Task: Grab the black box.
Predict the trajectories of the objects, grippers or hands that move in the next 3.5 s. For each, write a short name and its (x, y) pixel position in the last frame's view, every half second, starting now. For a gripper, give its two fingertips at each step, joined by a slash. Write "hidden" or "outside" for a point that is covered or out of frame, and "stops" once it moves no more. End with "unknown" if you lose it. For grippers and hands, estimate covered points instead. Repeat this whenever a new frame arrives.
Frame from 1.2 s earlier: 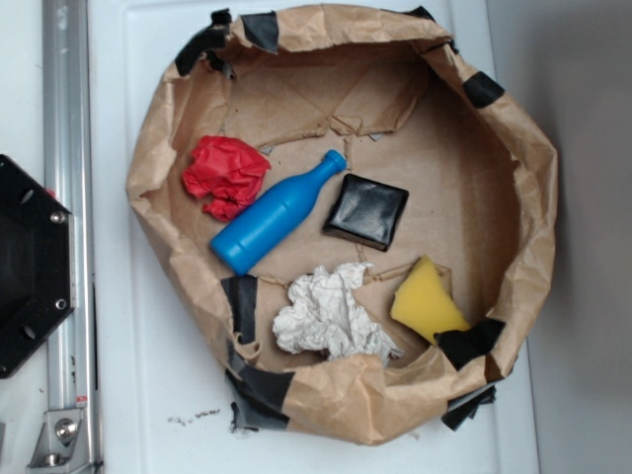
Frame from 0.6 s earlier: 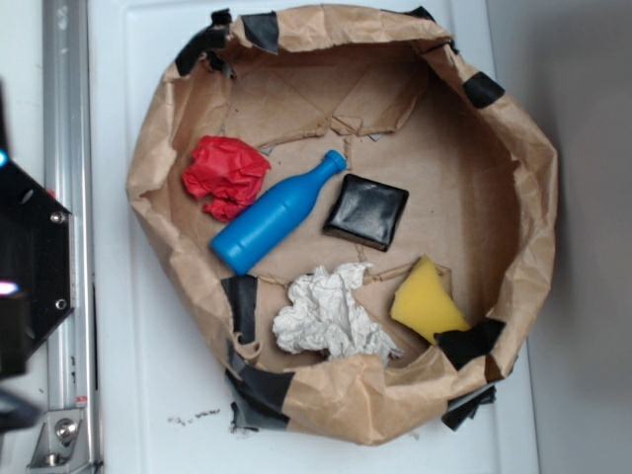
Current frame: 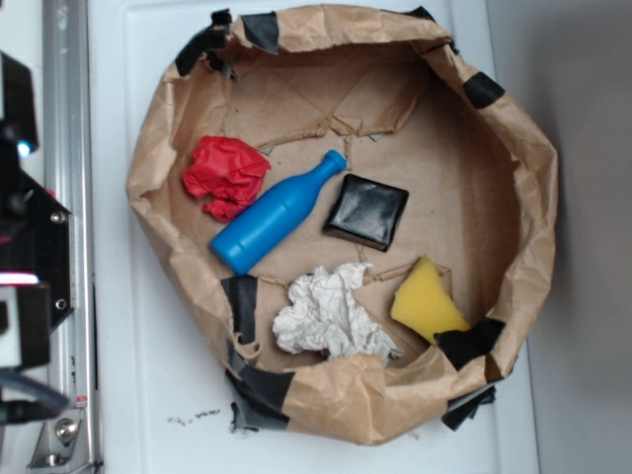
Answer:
black box: (365, 212) (365, 212) (365, 212) (365, 212) (365, 212) (374, 214) hidden (333, 208)
crumpled white paper: (332, 317) (332, 317) (332, 317) (332, 317) (332, 317) (332, 330) (332, 337) (332, 338)
robot gripper: outside outside (166, 138)/(259, 161) (284, 138)/(371, 170) (324, 164)/(406, 194) (350, 196)/(417, 220) (346, 195)/(410, 219) (309, 192)/(375, 215)

